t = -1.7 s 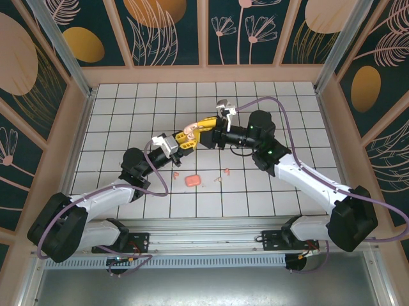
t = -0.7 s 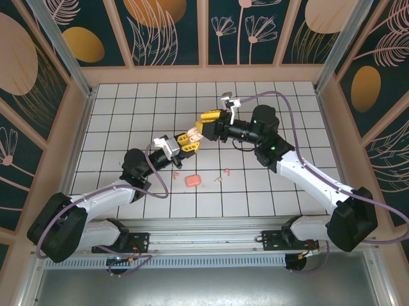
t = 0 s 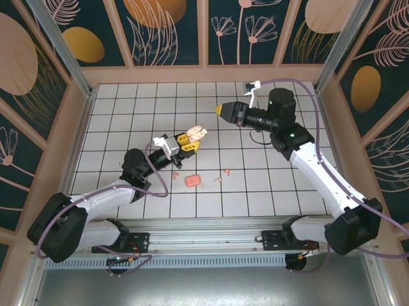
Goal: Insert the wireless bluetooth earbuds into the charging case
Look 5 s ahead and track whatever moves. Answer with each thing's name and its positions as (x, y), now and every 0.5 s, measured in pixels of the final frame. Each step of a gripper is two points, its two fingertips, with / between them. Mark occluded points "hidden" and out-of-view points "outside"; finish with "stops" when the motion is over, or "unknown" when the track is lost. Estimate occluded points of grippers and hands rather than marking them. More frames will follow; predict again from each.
pale pink charging case: (196, 134) (196, 133) (196, 132) (195, 131) (194, 130) (193, 129) (191, 128) (186, 129) (170, 139) (163, 144) (161, 146)
pale pink earbud: (203, 132) (203, 132) (203, 130) (202, 130) (200, 129) (198, 129) (195, 129) (190, 130) (173, 139) (166, 143) (165, 145)
robot's left gripper: (196, 137)/(199, 141) (196, 137)/(199, 141) (196, 136)/(198, 140) (196, 134)/(198, 138) (195, 132)/(197, 136) (194, 131)/(197, 135) (194, 132)/(197, 135) (187, 131)/(190, 134) (171, 144)/(174, 145) (164, 147)/(168, 148) (162, 150)/(165, 151)
robot's right gripper: (216, 109)/(221, 110) (211, 120)/(214, 122) (208, 124)/(210, 126) (206, 125)/(207, 126) (205, 126)/(205, 126) (203, 127)/(204, 127) (198, 132)/(199, 132) (208, 131)/(211, 133) (223, 168)/(229, 173) (219, 180)/(227, 186) (216, 178)/(223, 184)

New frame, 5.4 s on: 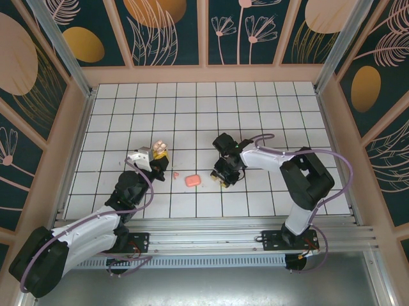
pale pink charging case: (160, 147) (160, 147) (160, 147) (160, 147) (160, 147) (160, 147) (164, 149) (177, 154) (192, 158) (198, 156) (199, 153)
pale pink earbud: (164, 146) (164, 146) (164, 146) (164, 146) (164, 146) (164, 146) (168, 148) (181, 154) (196, 159) (202, 158) hidden
robot's left gripper: (162, 151)/(165, 152) (161, 151)/(165, 151) (161, 151)/(165, 152) (161, 151)/(165, 152) (161, 151)/(165, 152) (161, 151)/(165, 152) (163, 152)/(166, 153) (177, 158)/(180, 159) (193, 163)/(195, 165) (198, 160)/(200, 164) (200, 157)/(201, 160)
robot's right gripper: (216, 179)/(222, 184) (211, 171)/(218, 176) (215, 173)/(222, 178) (215, 176)/(221, 180) (215, 174)/(220, 177) (215, 174)/(219, 177) (215, 174)/(220, 176) (218, 170)/(222, 171) (215, 156)/(219, 157) (211, 146)/(215, 146) (202, 149)/(206, 148)

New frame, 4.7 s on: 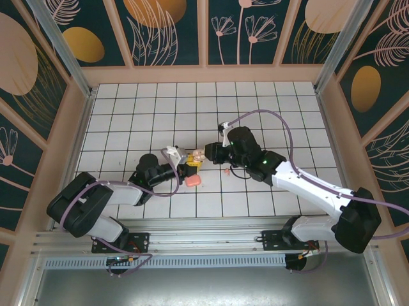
pale pink charging case: (199, 155) (199, 152) (199, 151) (199, 149) (198, 147) (197, 146) (197, 148) (197, 149) stops
robot's left gripper: (199, 159)/(201, 162) (200, 155)/(202, 159) (200, 154)/(202, 158) (200, 153)/(202, 156) (200, 151)/(202, 154) (198, 150)/(200, 154) (198, 152)/(200, 156) stops
robot's right gripper: (206, 148)/(210, 148) (201, 150)/(205, 149) (199, 150)/(203, 150) (199, 149)/(202, 149) (198, 149)/(202, 148) (200, 146)/(206, 145) (202, 147)/(207, 148) (197, 153)/(202, 155) (196, 153)/(200, 154) (198, 155)/(200, 155) (205, 161)/(207, 161)

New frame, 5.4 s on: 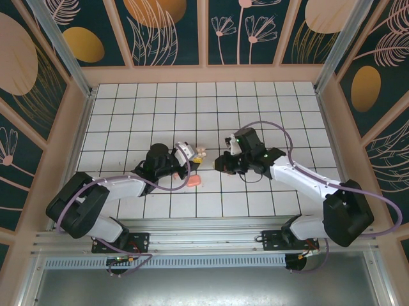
pale pink charging case: (200, 152) (200, 152) (200, 152) (199, 151) (199, 150) (199, 151) (198, 151) (198, 152) (199, 147) (199, 144) (199, 141)
pale pink earbud: hidden hidden hidden hidden (236, 187) (236, 187) (236, 187) (235, 179) hidden hidden hidden
robot's left gripper: (199, 156)/(201, 159) (199, 156)/(201, 159) (199, 156)/(201, 159) (199, 155)/(201, 158) (198, 154)/(200, 157) (198, 154)/(200, 157) (198, 153)/(200, 157) (197, 156)/(199, 159) (200, 151)/(202, 154) (200, 148)/(202, 151) (200, 145)/(203, 148)
robot's right gripper: (214, 167)/(216, 167) (229, 179)/(230, 180) (234, 188)/(236, 188) (236, 191)/(241, 193) (236, 181)/(242, 183) (235, 187)/(242, 189) (235, 187)/(240, 188) (232, 177)/(236, 178) (217, 143)/(220, 143) (204, 138)/(207, 138) (201, 140)/(204, 140)

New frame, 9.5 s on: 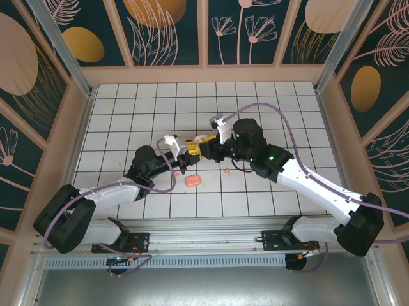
robot's left gripper: (202, 146)/(204, 149) (202, 145)/(204, 149) (202, 144)/(204, 148) (202, 145)/(204, 148) (202, 145)/(204, 148) (202, 145)/(204, 148) (203, 145)/(205, 149) (204, 147)/(206, 151) (204, 145)/(206, 149) (202, 142)/(204, 145) (202, 138)/(205, 139)
robot's right gripper: (199, 145)/(203, 142) (198, 145)/(203, 141) (197, 145)/(203, 140) (197, 145)/(203, 140) (199, 143)/(204, 140) (201, 142)/(204, 140) (204, 137)/(210, 133) (202, 132)/(209, 129) (205, 136)/(209, 134) (220, 127)/(227, 127) (237, 125)/(244, 129)

